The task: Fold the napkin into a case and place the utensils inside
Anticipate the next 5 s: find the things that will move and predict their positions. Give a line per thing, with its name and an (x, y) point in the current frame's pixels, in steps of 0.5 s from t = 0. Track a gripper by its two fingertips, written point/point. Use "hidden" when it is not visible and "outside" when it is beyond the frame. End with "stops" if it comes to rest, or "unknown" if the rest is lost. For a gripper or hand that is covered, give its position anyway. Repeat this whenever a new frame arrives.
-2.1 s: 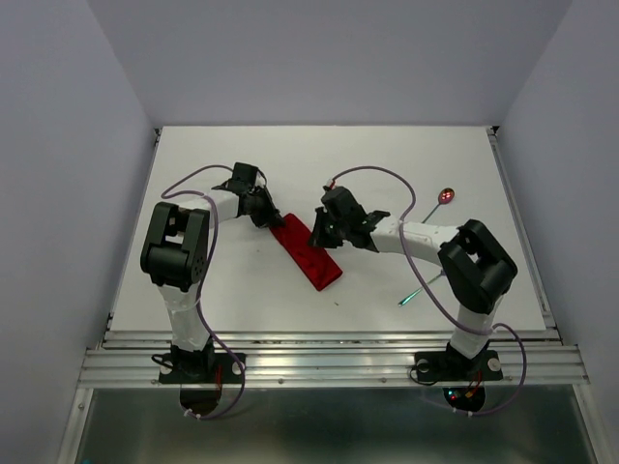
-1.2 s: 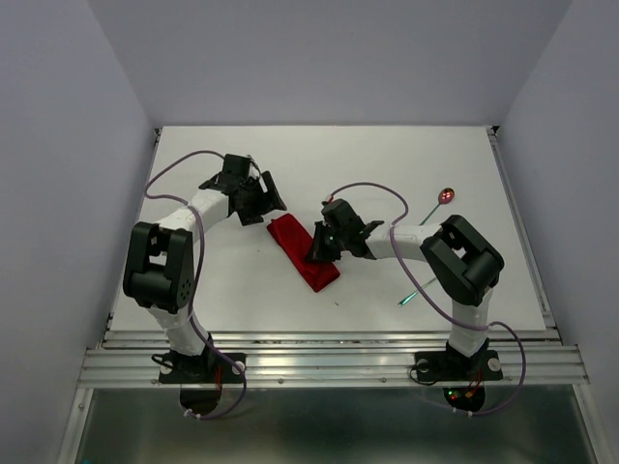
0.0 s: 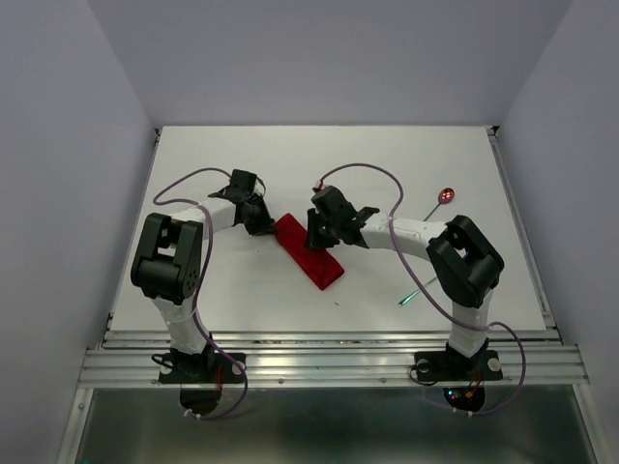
red folded napkin: (309, 251) (310, 257) (310, 258) (309, 257) (311, 258) (314, 260) (315, 262) (314, 264) (312, 266) (312, 268) (314, 277)
robot's left gripper: (276, 231)/(277, 231) (277, 239)/(277, 239) (276, 239)/(276, 239) (274, 238)/(274, 238) (278, 240)/(279, 240) (280, 242)/(280, 242) (280, 243)/(280, 242) (280, 243)/(281, 243) (280, 243)/(281, 243) (275, 245)/(284, 239) (271, 246)/(283, 239)
robot's right gripper: (304, 246)/(308, 246) (275, 244)/(282, 243) (278, 247)/(284, 244) (276, 247)/(282, 244) (283, 248)/(289, 246) (281, 246)/(288, 243) (280, 243)/(283, 241) (278, 244)/(285, 241) (284, 246)/(285, 245) (284, 248)/(284, 248) (286, 256)/(286, 256)

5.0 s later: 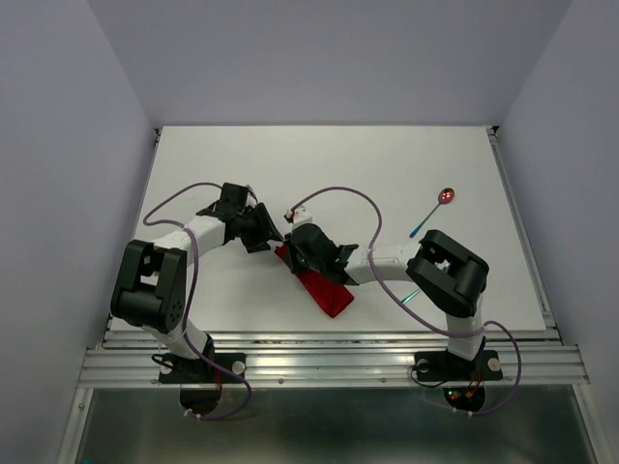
robot's left gripper: (271, 246)/(283, 239) (270, 252)/(282, 245) (271, 252)/(282, 245) (270, 253)/(282, 246) (271, 253)/(282, 246) (270, 246)/(280, 242) (287, 254)/(295, 253) (287, 248)/(299, 247) (289, 249)/(300, 250) (294, 254)/(302, 255) (297, 251)/(302, 252)
robot's right gripper: (286, 256)/(286, 256) (284, 258)/(287, 257) (283, 259)/(287, 257) (283, 258)/(288, 256) (288, 254)/(288, 254) (298, 250)/(298, 250) (300, 250)/(300, 250) (300, 247)/(300, 247) stops

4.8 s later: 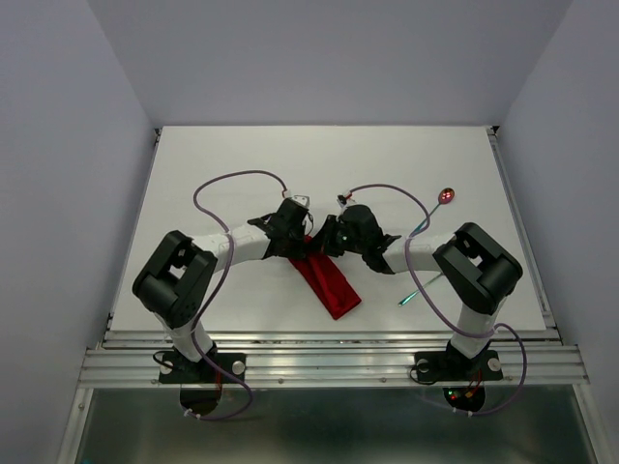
robot's right gripper: (304, 246)/(304, 246) (305, 245)/(305, 245) (304, 244)/(304, 244) (308, 250)/(308, 250) (309, 255)/(309, 255) (309, 258)/(309, 258) (309, 255)/(309, 255) (307, 255)/(309, 255) (308, 253)/(313, 253) (312, 248)/(313, 248) (307, 252)/(307, 252)

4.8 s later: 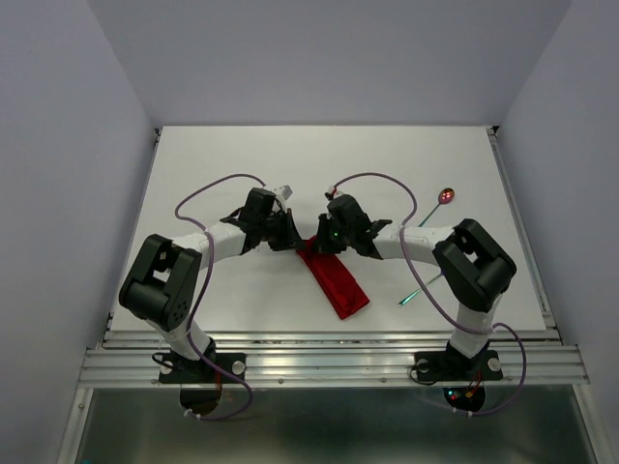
robot's right gripper: (310, 249)/(310, 249) (304, 253)/(304, 253) (298, 252)/(298, 252) (301, 253)/(302, 253) (309, 246)/(309, 246) (303, 254)/(303, 254) (299, 254)/(299, 254) (298, 253)/(298, 253) (307, 250)/(307, 250) (303, 248)/(303, 248) (299, 250)/(299, 250)

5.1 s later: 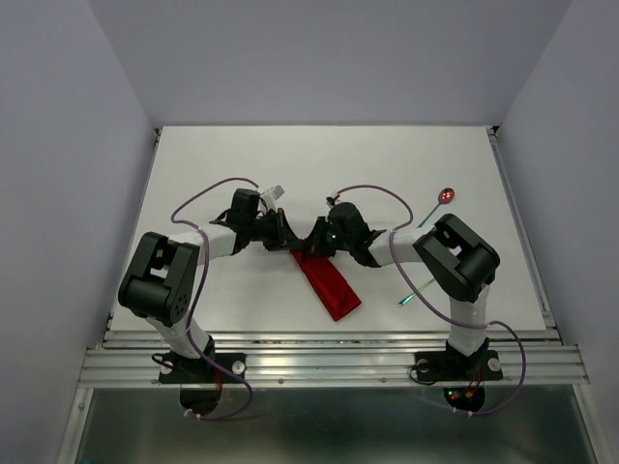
robot's left gripper: (304, 246)/(304, 246) (304, 246)/(304, 246) (297, 238)/(297, 238) (285, 247)/(292, 246) (287, 250)/(295, 250) (290, 249)/(296, 248) (294, 250)/(294, 250) (296, 247)/(300, 247) (297, 248)/(297, 248) (302, 246)/(302, 246) (302, 245)/(302, 245)

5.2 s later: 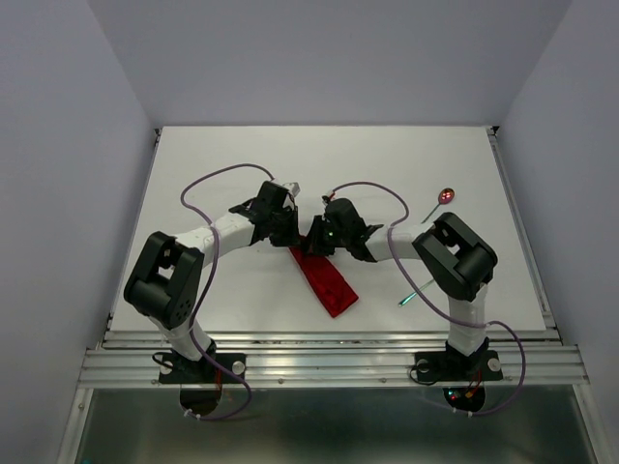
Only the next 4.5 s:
robot's right gripper: (295, 251)/(295, 251) (305, 248)/(306, 249) (330, 270)/(330, 270) (341, 285)/(341, 285) (329, 299)/(329, 299) (320, 272)/(320, 272) (318, 257)/(318, 257) (307, 251)/(307, 251) (305, 244)/(305, 244) (297, 242)/(297, 242)

